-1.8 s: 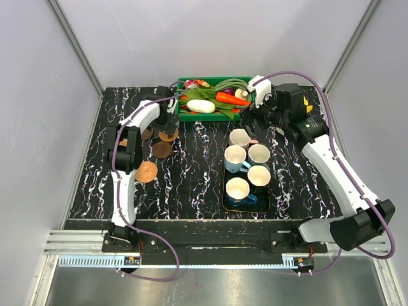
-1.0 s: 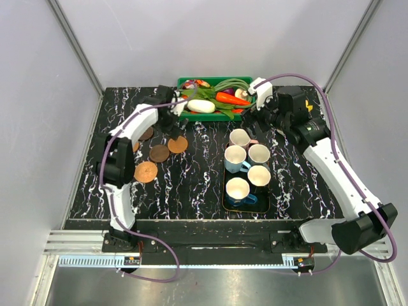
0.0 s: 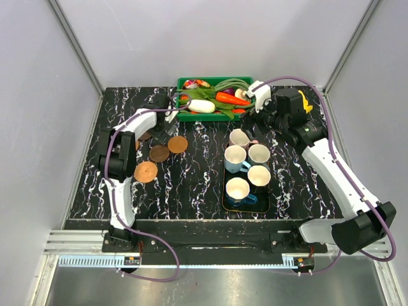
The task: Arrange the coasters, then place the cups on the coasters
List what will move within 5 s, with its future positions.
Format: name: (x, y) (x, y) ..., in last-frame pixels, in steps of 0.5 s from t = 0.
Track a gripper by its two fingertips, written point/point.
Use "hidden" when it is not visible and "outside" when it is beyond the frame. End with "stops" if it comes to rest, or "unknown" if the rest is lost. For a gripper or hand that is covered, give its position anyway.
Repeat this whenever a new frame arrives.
light wooden coaster: (178, 144) (178, 144) (178, 144) (178, 144) (178, 144) (178, 144) (178, 144) (178, 145) (171, 143) (166, 143) (165, 143)
dark wooden coaster: (159, 153) (159, 153) (159, 152) (158, 141) (157, 125) (157, 124) hidden (157, 124) (157, 124) hidden hidden
robot's left gripper: (144, 132)/(159, 143) (144, 132)/(160, 144) (143, 137)/(158, 149) (139, 123)/(154, 135) (135, 110)/(151, 119) (128, 103)/(148, 109) (158, 125)/(174, 137) (164, 129)/(178, 142) (149, 127)/(165, 139) (143, 128)/(159, 139) (142, 131)/(159, 141)

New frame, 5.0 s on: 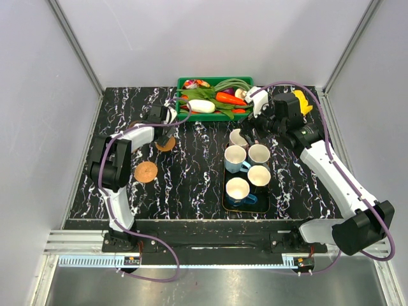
robot's left gripper: (142, 131)/(159, 141) (149, 132)/(164, 144) (153, 134)/(168, 146) (155, 136)/(170, 148) (144, 121)/(162, 131) (133, 115)/(151, 123) (120, 121)/(138, 128) (122, 114)/(139, 122) (111, 126)/(130, 135) (108, 136)/(126, 145) (95, 140)/(113, 149)

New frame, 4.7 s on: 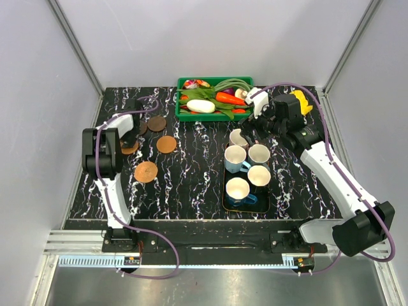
light wooden coaster: (129, 146) (124, 149) (121, 151) (122, 153) stops
robot's left gripper: (103, 137)/(121, 147) (96, 140)/(114, 150) (105, 142)/(122, 153) (112, 143)/(129, 155) (113, 141)/(130, 152) (133, 125)/(150, 137) (148, 131)/(161, 145) (150, 131)/(163, 146) (150, 135)/(162, 150) (154, 136)/(166, 152) (156, 138)/(167, 154)

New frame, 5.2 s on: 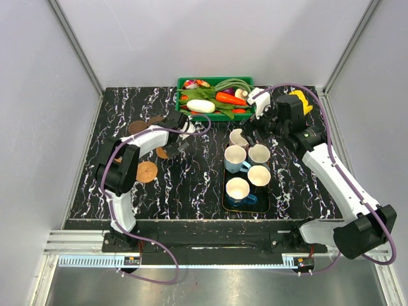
robot's left gripper: (156, 137)/(167, 153) (135, 105)/(151, 118) (124, 117)/(140, 127) (121, 117)/(137, 128) (127, 120)/(143, 130) (133, 108)/(150, 118) (147, 117)/(163, 128) (147, 118)/(163, 128) (146, 116)/(163, 125) (145, 116)/(161, 125) (151, 120)/(167, 129)

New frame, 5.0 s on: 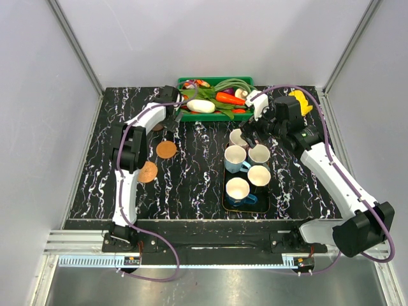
robot's left gripper: (151, 120)/(167, 129) (145, 117)/(162, 125) (143, 118)/(161, 125) (146, 118)/(163, 126) (149, 118)/(165, 126) (149, 116)/(166, 125) (147, 115)/(164, 123) (131, 110)/(149, 118) (131, 119)/(148, 127) (130, 119)/(148, 127) (126, 120)/(143, 127)

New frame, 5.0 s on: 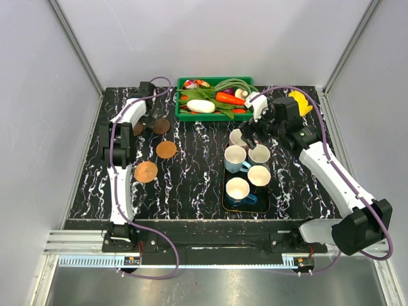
robot's left gripper: (126, 120)/(143, 127) (126, 120)/(143, 127) (127, 119)/(145, 125) (116, 117)/(138, 123) (114, 149)/(137, 155) (117, 156)/(140, 161) stops
robot's right gripper: (243, 137)/(258, 121) (243, 137)/(258, 121) (243, 137)/(258, 121) (243, 139)/(259, 122) (250, 151)/(264, 136) (268, 153)/(282, 141) (271, 172)/(283, 159) (268, 196)/(277, 181) (266, 191)/(274, 181) (268, 191)/(274, 184) (270, 189)/(272, 187)

